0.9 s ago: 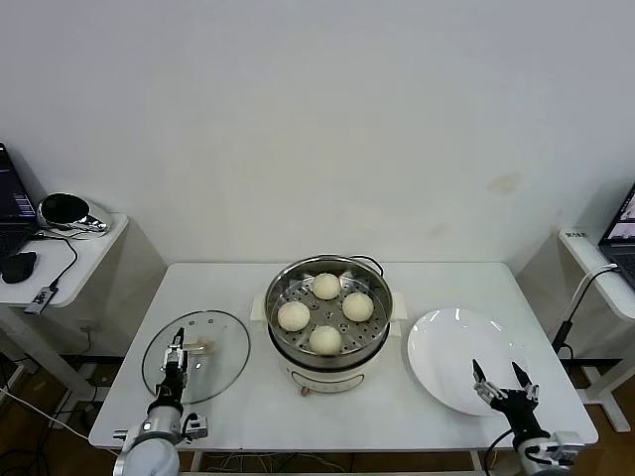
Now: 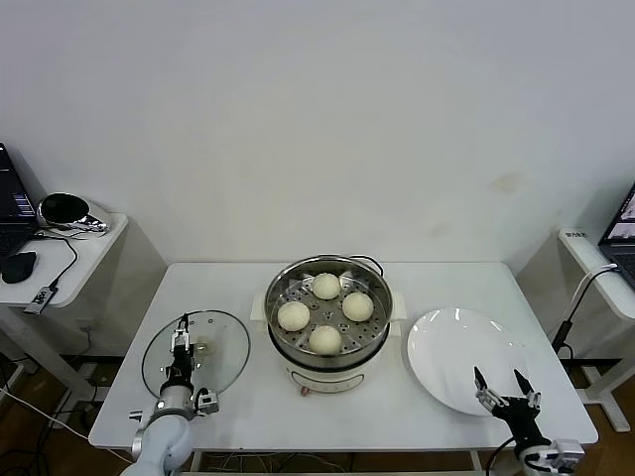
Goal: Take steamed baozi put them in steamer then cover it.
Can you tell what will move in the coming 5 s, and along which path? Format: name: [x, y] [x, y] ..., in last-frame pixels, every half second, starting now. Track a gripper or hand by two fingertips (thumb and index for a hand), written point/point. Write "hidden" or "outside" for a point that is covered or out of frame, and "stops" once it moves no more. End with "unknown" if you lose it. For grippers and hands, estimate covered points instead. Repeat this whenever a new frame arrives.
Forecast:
glass lid with cream handle: [196, 356] [196, 356] [196, 356] [188, 353] [183, 343] [195, 315] [255, 303] [314, 291] [327, 294] [328, 301] [328, 305]
human hand: outside outside outside [11, 243]/[22, 246] [16, 253]/[33, 255] [19, 254]/[36, 257] [17, 253]/[35, 256] [16, 253]/[34, 255] stops
robot's left gripper: [189, 312]/[195, 335] [185, 305]/[192, 328] [190, 313]/[193, 325] [186, 319]/[187, 321] [176, 304]/[177, 306] [174, 273]/[175, 276] [224, 251]/[226, 254] [301, 243]/[302, 246] [330, 253]/[330, 256] [325, 259]/[325, 261] [324, 263]/[325, 266]

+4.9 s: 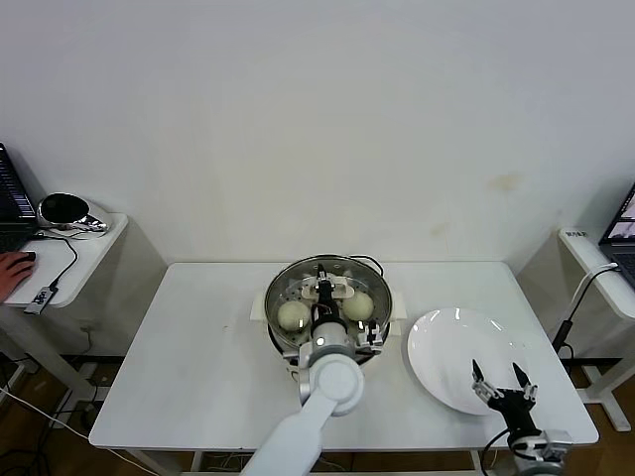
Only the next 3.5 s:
robot's left gripper: [324, 262]/[325, 265] [323, 264]/[324, 267] [327, 257]/[328, 275] [331, 257]/[337, 289] [307, 251]/[323, 285] [218, 294]/[258, 314] [210, 354]/[252, 363] [203, 384]/[246, 388]
robot's right gripper: [513, 363]/[475, 359] [513, 365]/[476, 361] [513, 366]/[476, 362] [516, 366]/[478, 362] [510, 368]/[473, 365] [498, 371]/[460, 370] [484, 384]/[445, 385] [476, 383]/[437, 387]

